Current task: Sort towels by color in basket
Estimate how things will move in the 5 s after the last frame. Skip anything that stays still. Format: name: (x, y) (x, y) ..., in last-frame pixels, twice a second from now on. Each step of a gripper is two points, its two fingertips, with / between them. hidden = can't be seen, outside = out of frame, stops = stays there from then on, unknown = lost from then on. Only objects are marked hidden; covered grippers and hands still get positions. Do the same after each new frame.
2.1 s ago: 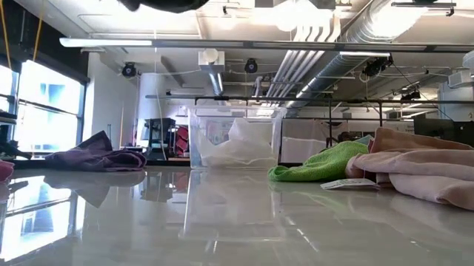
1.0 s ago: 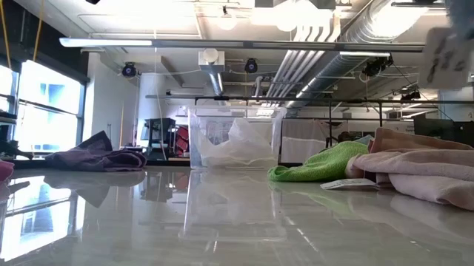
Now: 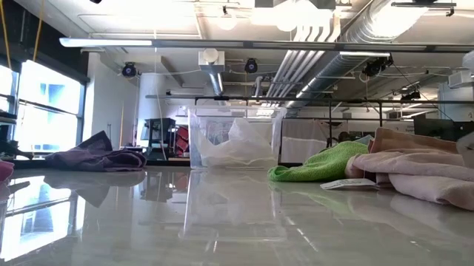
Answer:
clear plastic bin: (471, 81) hidden hidden hidden hidden hidden hidden hidden (470, 96) stops

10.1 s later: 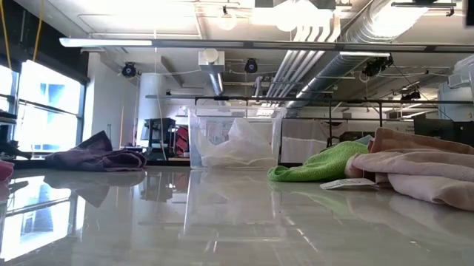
pale pink towel: (421, 167) (421, 167) (421, 167) (420, 168) (419, 168) (419, 168) (418, 169) (417, 171) (357, 119) (283, 54) (261, 32)
clear plastic bin: (469, 92) (468, 92) (466, 88) (466, 87) (469, 70) stops
robot's right gripper: outside outside/(471, 101) (469, 92)/(461, 94) outside/(461, 88) outside/(466, 64) outside (334, 39)/(328, 64) (378, 174)/(378, 172) (324, 152)/(325, 153) outside outside

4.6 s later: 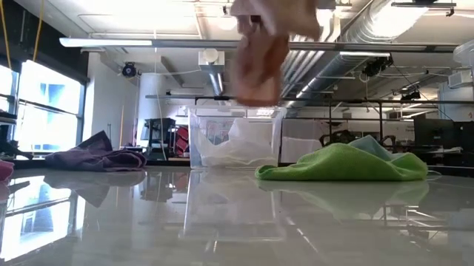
pale pink towel: (268, 41) (259, 30) (254, 24) (237, 30) (224, 57) (224, 79) (224, 100) (226, 112) (228, 125) (230, 134) (230, 134)
robot's left gripper: outside outside outside outside (229, 59)/(230, 59) (240, 69)/(243, 63) (227, 85)/(234, 79) (226, 82)/(235, 68) (195, 48)/(204, 37) (190, 51)/(199, 42) (188, 54)/(197, 45)
robot's right gripper: outside outside outside outside (275, 15)/(280, 22) (269, 49)/(275, 53) (263, 66)/(267, 70) (257, 60)/(261, 65) (246, 75)/(250, 81) (283, 60)/(287, 64) (347, 113)/(361, 115)

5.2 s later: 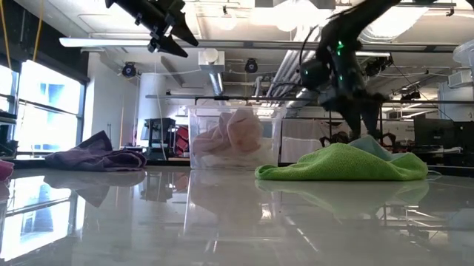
pale pink towel: (230, 134) (230, 134) (230, 134) (230, 134) (230, 134) (230, 135) (231, 138) (231, 139) (231, 139) (231, 141) (231, 144)
light blue towel: (372, 152) (373, 159) (365, 120) (301, 58) (250, 54) (240, 86) (233, 120) (233, 120) (233, 120) (233, 124) (233, 129)
robot's left gripper: (187, 55)/(197, 45) (190, 50)/(199, 41) (197, 45)/(204, 36) (206, 26)/(213, 16) (203, 35)/(210, 25) stops
robot's right gripper: (357, 137)/(372, 137) (364, 166)/(368, 165) (357, 86)/(357, 86) (301, 6)/(301, 6) outside (269, 55)/(269, 55) (250, 113)/(250, 113) (251, 106)/(259, 111) (235, 71)/(241, 77) (243, 128)/(244, 128) (237, 84)/(242, 88)

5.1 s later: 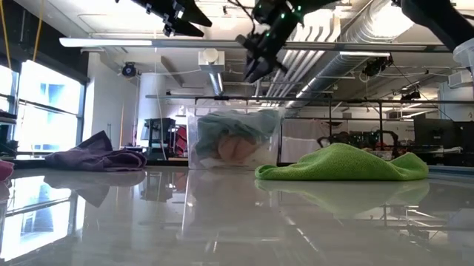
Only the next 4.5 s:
robot's right gripper: (242, 79)/(248, 83) (282, 105)/(288, 106) (273, 109)/(278, 113) (274, 111)/(275, 111) (258, 116)/(258, 116) (253, 132)/(253, 132) (267, 103)/(268, 103) (272, 112)/(280, 118) (271, 114)/(273, 115) (257, 102)/(257, 102)

